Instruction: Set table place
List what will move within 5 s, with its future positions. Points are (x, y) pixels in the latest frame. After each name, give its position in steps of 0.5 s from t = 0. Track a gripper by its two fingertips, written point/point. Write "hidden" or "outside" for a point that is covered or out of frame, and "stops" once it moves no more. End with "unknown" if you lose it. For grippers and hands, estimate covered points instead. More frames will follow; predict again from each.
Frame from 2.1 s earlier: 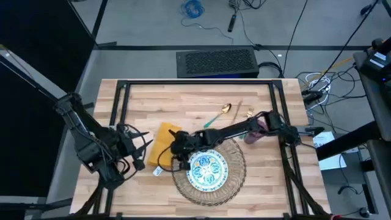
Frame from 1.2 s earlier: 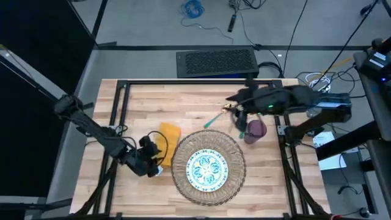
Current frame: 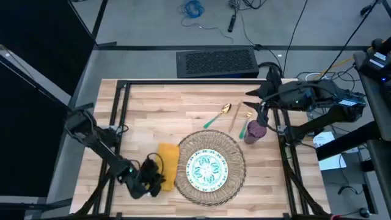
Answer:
yellow cloth napkin: (166, 167) (165, 171) (165, 173) (164, 173) (161, 171) (159, 169) (158, 168) (157, 168) stops
left gripper: (165, 180)/(164, 177) (164, 182)/(163, 178) (167, 177)/(165, 174) (173, 168)/(172, 164) (170, 164)/(169, 160) (166, 167)/(165, 164) (163, 173)/(162, 170) (160, 179)/(159, 176) (159, 179)/(156, 173) (157, 177)/(152, 168) (169, 157)/(164, 149)
right gripper: (245, 94)/(243, 102) (245, 101)/(243, 109) (246, 106)/(244, 114) (247, 108)/(245, 117) (247, 109)/(246, 118) (247, 109)/(246, 119) (247, 109)/(246, 119) (247, 109)/(246, 119) (247, 110)/(245, 119) (246, 110)/(244, 120) (246, 107)/(244, 116)

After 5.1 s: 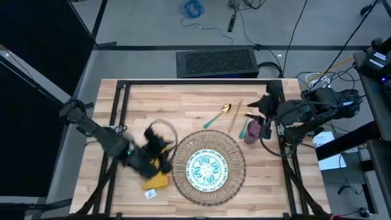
gold fork with green handle: (246, 123) (246, 123) (246, 123) (246, 123) (246, 123) (246, 123) (246, 123) (246, 123) (245, 124) (239, 122) (232, 120)
left gripper: (173, 149)/(170, 141) (201, 110)/(196, 98) (210, 99)/(206, 91) (199, 94)/(198, 90) (188, 89)/(187, 84) (186, 87)/(185, 84) stops
right gripper: (247, 106)/(244, 114) (256, 102)/(253, 110) (255, 96)/(255, 104) (249, 98)/(255, 103) (245, 104)/(255, 107) (245, 111)/(255, 114) (243, 113)/(253, 116) (244, 115)/(253, 118) (242, 115)/(252, 117) (237, 110)/(246, 114) (231, 105)/(239, 109)

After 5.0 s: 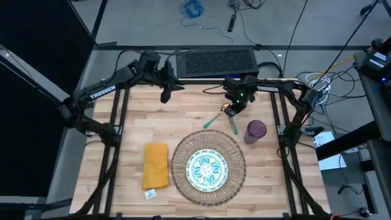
gold fork with green handle: (232, 120) (232, 120) (219, 116) (219, 116) (214, 115) (208, 113) stops
slim gold knife: (231, 116) (230, 116) (218, 114) (218, 114) (211, 114) (205, 113) stops
gold spoon with green handle: (218, 116) (217, 116) (206, 115) (206, 115) (200, 115) (193, 114) stops
left gripper: (185, 88)/(184, 86) (183, 89)/(182, 84) (180, 90)/(180, 85) (180, 91)/(180, 86) (180, 95)/(180, 90) (180, 98)/(180, 94) (190, 92)/(188, 88) (204, 102)/(202, 97) (207, 108)/(205, 102) (208, 112)/(205, 105) (207, 112)/(203, 106)
right gripper: (231, 105)/(239, 109) (227, 110)/(235, 112) (214, 107)/(222, 110) (219, 105)/(227, 108) (213, 101)/(221, 105) (206, 98)/(214, 101) (230, 80)/(235, 85) (240, 91)/(242, 94) (243, 93)/(244, 97) stops

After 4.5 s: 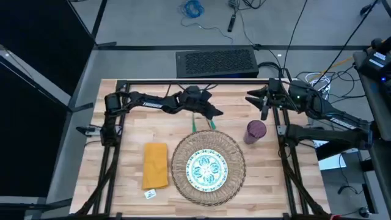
left gripper: (208, 112)/(205, 105) (207, 112)/(203, 106) (207, 111)/(200, 107) (207, 111)/(198, 109) (207, 114)/(198, 114) (208, 119)/(199, 119) (208, 118)/(199, 118) (209, 117)/(199, 117) stops
right gripper: (246, 92)/(245, 98) (246, 94)/(245, 99) (247, 95)/(245, 101) (247, 97)/(246, 103) (247, 101)/(247, 108) stops

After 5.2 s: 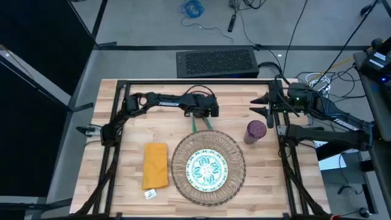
gold fork with green handle: (204, 116) (206, 109) (210, 100) (175, 99) (160, 139) (155, 163) (162, 164) (162, 167) (161, 166) (159, 165) (155, 165)
left gripper: (205, 114)/(200, 114) (208, 108)/(205, 108) (212, 99)/(208, 98) (178, 98)/(174, 97) (163, 138)/(159, 137) (157, 162)/(153, 162) (164, 162)/(160, 162) (164, 166)/(161, 166) (162, 165)/(159, 165) (161, 164)/(157, 164) (158, 164)/(153, 164)

